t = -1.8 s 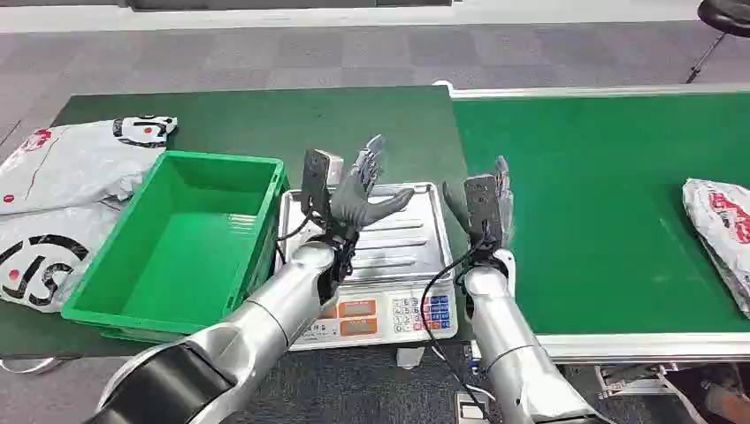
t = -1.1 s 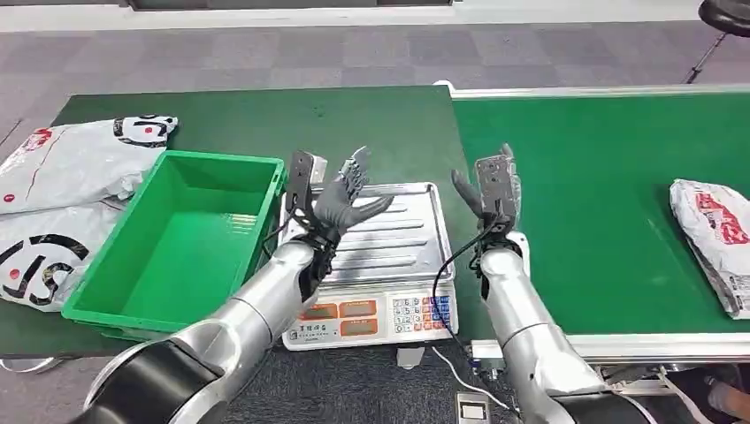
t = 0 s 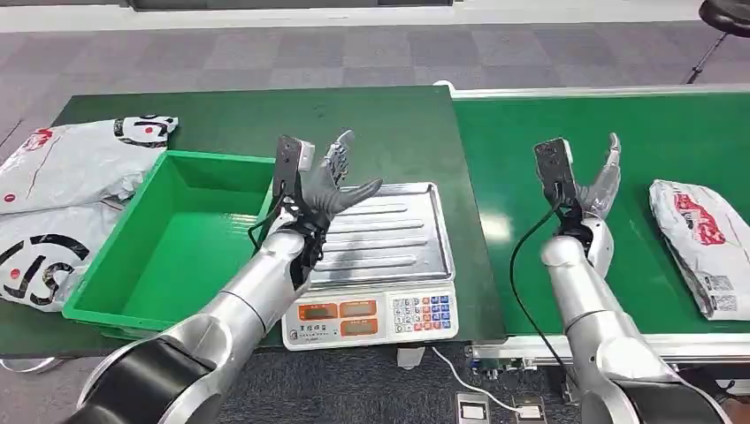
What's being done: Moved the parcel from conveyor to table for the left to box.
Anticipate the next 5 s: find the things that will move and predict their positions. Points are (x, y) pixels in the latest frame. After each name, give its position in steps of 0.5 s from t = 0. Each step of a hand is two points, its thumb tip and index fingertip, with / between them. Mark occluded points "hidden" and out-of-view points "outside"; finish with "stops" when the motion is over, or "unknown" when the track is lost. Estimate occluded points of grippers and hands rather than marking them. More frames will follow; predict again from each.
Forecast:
white parcel with bright red print: (707, 248) (698, 249) (690, 249) (680, 249) (672, 249) (663, 249) (654, 249) (645, 249) (634, 249) (624, 249) (615, 250)
left robot hand: (382, 182)/(352, 131) (372, 188)/(342, 135) (363, 194)/(334, 139) (357, 199)/(326, 145) (354, 211)/(323, 159) (355, 214)/(324, 162) (356, 216)/(326, 162) (356, 217)/(326, 163) (355, 217)/(325, 163) stops
right robot hand: (557, 172)/(614, 134) (596, 209)/(668, 175) (629, 244)/(712, 215) (638, 266)/(716, 241) (633, 260)/(716, 238) (627, 261)/(711, 239) (616, 262)/(696, 238) (602, 261)/(680, 236) (592, 261)/(670, 237) (584, 262)/(661, 239) (574, 263)/(649, 239)

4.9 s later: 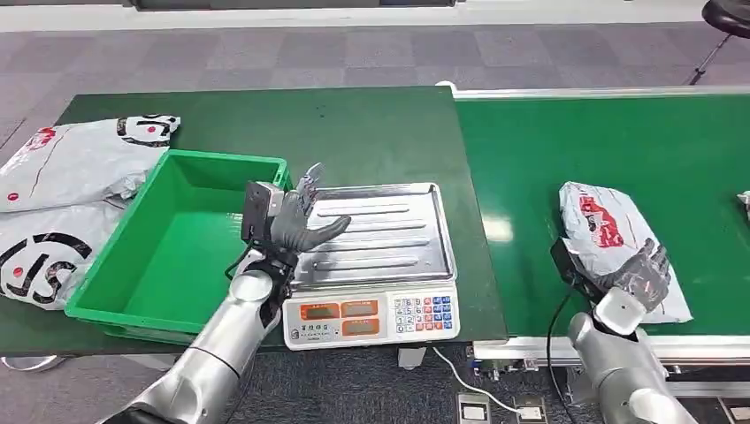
white parcel with bright red print: (616, 249) (607, 250) (597, 251) (587, 251) (577, 251) (567, 251) (557, 252) (547, 253) (533, 258) (570, 225) (595, 148)
white parcel with faded red print: (748, 255) (748, 256) (748, 257) (748, 258) (748, 258) (744, 258) (738, 258) (732, 259) (723, 259) (713, 259) (703, 259)
right robot hand: (575, 262)/(650, 239) (570, 263)/(645, 240) (565, 263)/(639, 238) (559, 260)/(633, 234) (570, 265)/(643, 241) (570, 272)/(630, 254) (570, 279)/(618, 267) (571, 286)/(605, 280) (570, 283)/(600, 280) (601, 249)/(628, 239) (620, 187)/(644, 168)

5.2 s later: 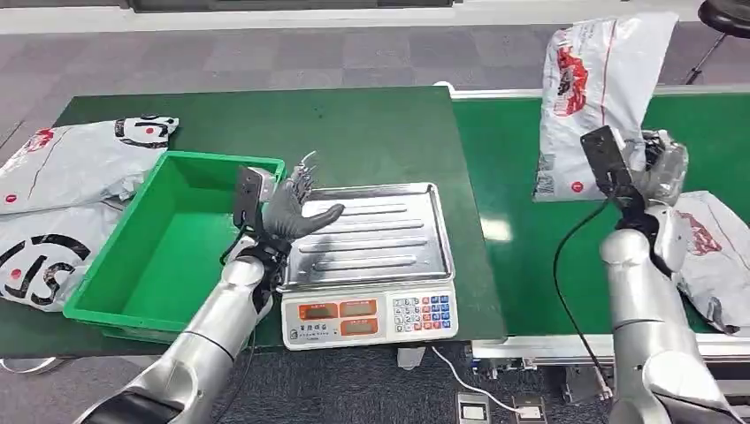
white parcel with bright red print: (599, 109) (520, 101) (361, 165) (355, 171) (401, 206) (400, 206) (399, 206) (399, 204) (396, 201) (384, 160) (315, 132)
white parcel with faded red print: (700, 259) (691, 259) (686, 260) (677, 260) (668, 260) (661, 261) (653, 261) (644, 262) (635, 262) (625, 262) (614, 262)
left robot hand: (343, 206)/(315, 152) (346, 208)/(315, 155) (348, 208)/(319, 156) (347, 210)/(318, 156) (360, 211)/(330, 150) (391, 239)/(382, 170) (408, 254)/(413, 191) (401, 252)/(410, 214) (398, 239)/(414, 218) (403, 186)/(419, 156) (343, 159)/(355, 131)
right robot hand: (622, 156)/(645, 135) (552, 143)/(571, 121) (413, 193)/(423, 175) (388, 240)/(391, 205) (499, 216)/(532, 167) (514, 212)/(559, 170) (529, 207)/(582, 170) (544, 199)/(599, 168) (555, 196)/(612, 169) (565, 208)/(626, 182) (575, 216)/(637, 189)

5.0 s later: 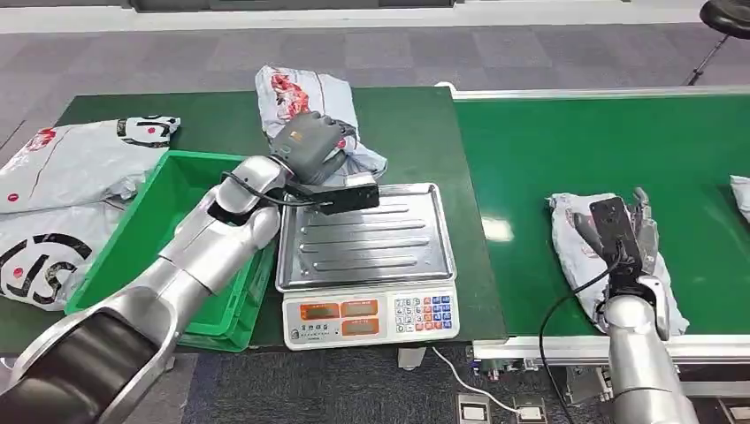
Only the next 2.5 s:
white parcel with bright red print: (315, 132) (199, 165) (163, 178) (167, 185) (170, 191) (171, 193)
white parcel with faded red print: (614, 262) (600, 262) (589, 262) (579, 263) (570, 264) (565, 264)
left robot hand: (343, 159)/(355, 131) (225, 193)/(233, 166) (191, 216)/(205, 187) (234, 235)/(242, 180) (292, 247)/(292, 178) (339, 249)/(333, 180)
right robot hand: (575, 216)/(637, 189) (619, 248)/(686, 225) (640, 273)/(714, 252) (640, 267)/(716, 249) (627, 258)/(700, 242) (607, 251)/(675, 233)

